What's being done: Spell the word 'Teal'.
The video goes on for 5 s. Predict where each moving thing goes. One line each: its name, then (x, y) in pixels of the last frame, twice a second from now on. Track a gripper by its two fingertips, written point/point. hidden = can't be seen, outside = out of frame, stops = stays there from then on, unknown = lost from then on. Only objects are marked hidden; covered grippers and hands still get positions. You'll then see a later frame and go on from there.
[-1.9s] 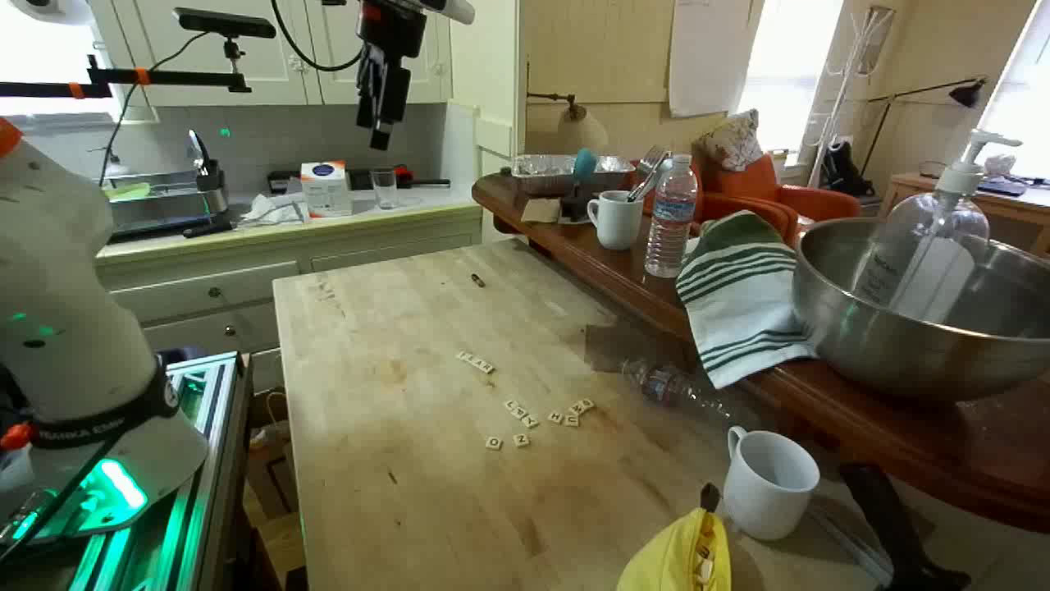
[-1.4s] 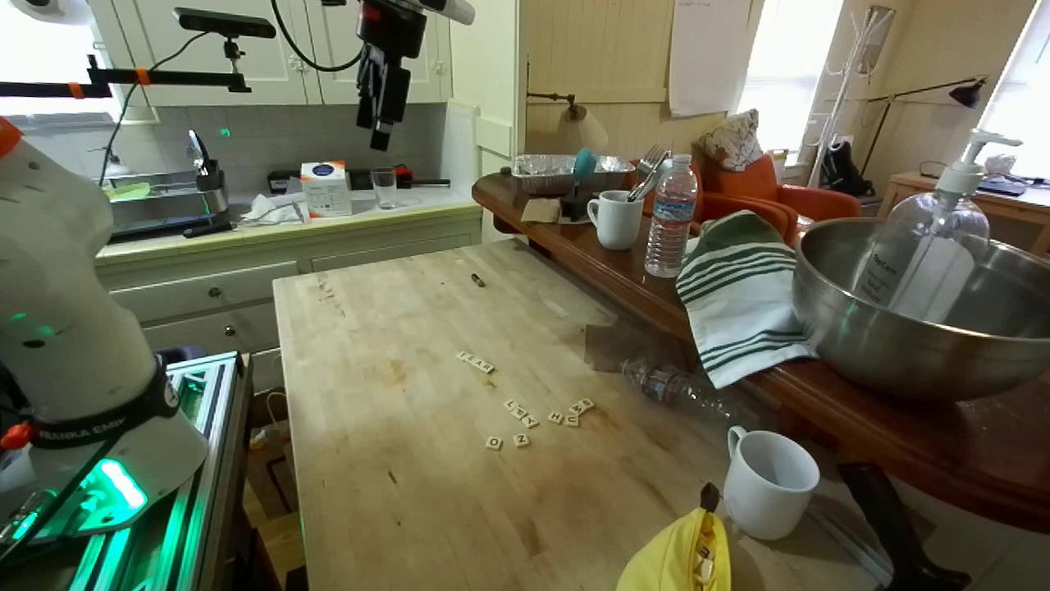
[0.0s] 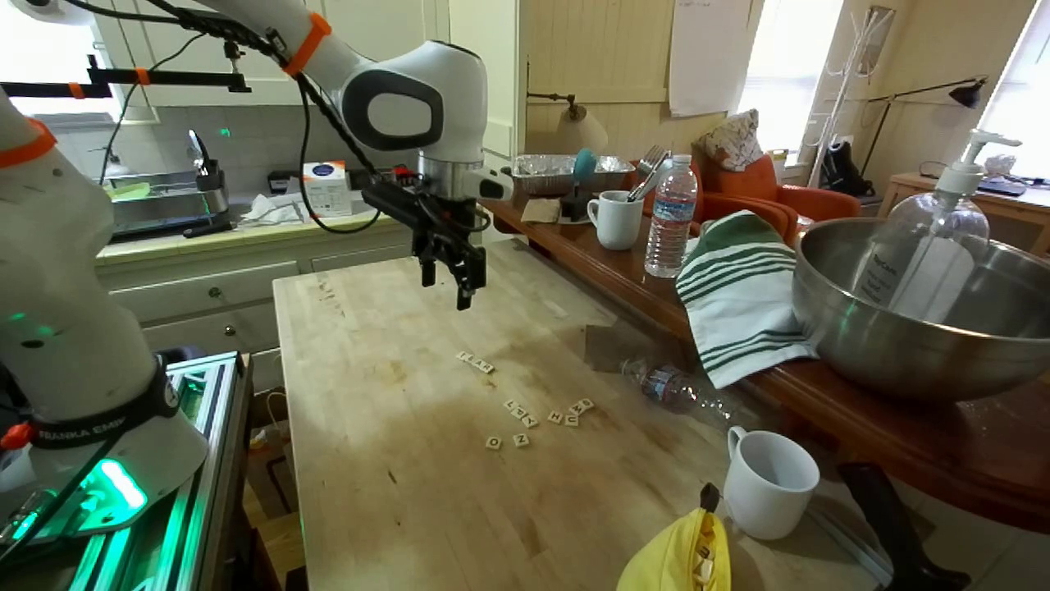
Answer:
gripper: (464, 308)/(430, 287) (464, 311)/(431, 290) (472, 306)/(427, 291) (484, 318)/(436, 308) (481, 338)/(455, 332) (476, 349)/(475, 349) (487, 356)/(487, 355) (490, 362)/(489, 362) (489, 366)/(488, 366) (493, 368)/(493, 368) (502, 377)/(502, 377)

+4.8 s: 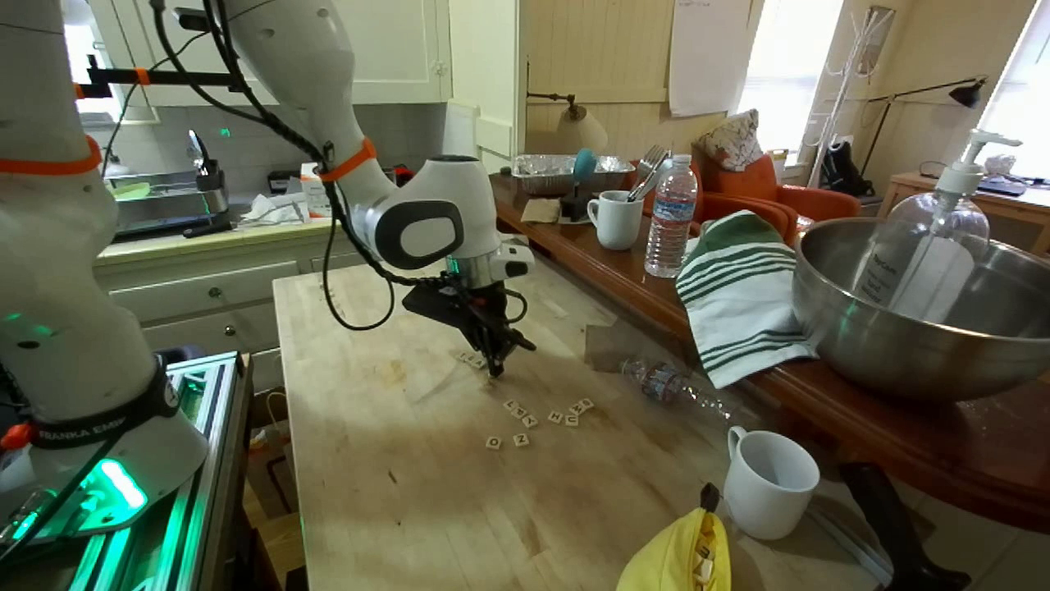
cream letter tile: (491, 371) (489, 372) (487, 372) (486, 373) (486, 373) (486, 373) (487, 373) (490, 375) (493, 376) (509, 384) (527, 392)
gripper: (498, 373)/(498, 373) (510, 382)/(510, 382) (504, 372)/(503, 372) (496, 369)/(496, 369) (497, 363)/(497, 363) (484, 366)/(484, 366) (481, 369)/(481, 368) (480, 375)/(480, 375) (487, 376)/(486, 376) (505, 385)/(504, 385) (520, 396)/(520, 396)

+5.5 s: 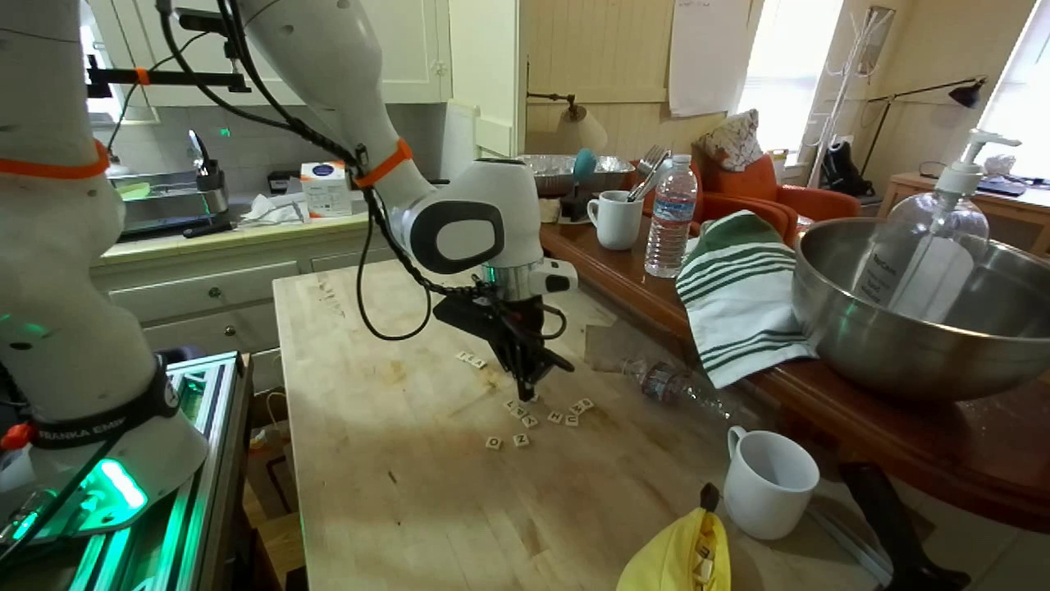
cream letter tile: (510, 404) (510, 404) (510, 404) (507, 398) (504, 391) (498, 380) (494, 374) (490, 371) stops
gripper: (528, 399)/(527, 398) (520, 396)/(519, 396) (515, 403)/(514, 403) (512, 406)/(512, 406) (509, 395)/(509, 395) (504, 383)/(503, 383) (498, 377)/(498, 376) (496, 374)/(496, 374) (493, 371)/(492, 371) stops

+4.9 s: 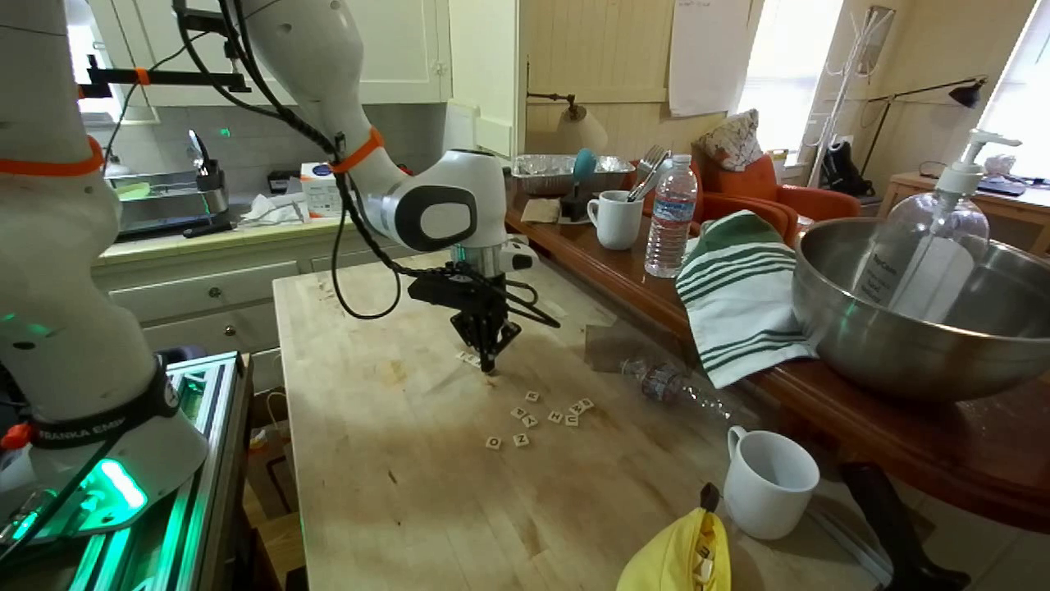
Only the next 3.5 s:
gripper: (489, 369)/(489, 369) (489, 369)/(488, 368) (489, 369)/(488, 368) (488, 367)/(487, 367) (489, 357)/(489, 357) (490, 343)/(482, 341) (491, 334)/(462, 323) (489, 323)/(451, 308)

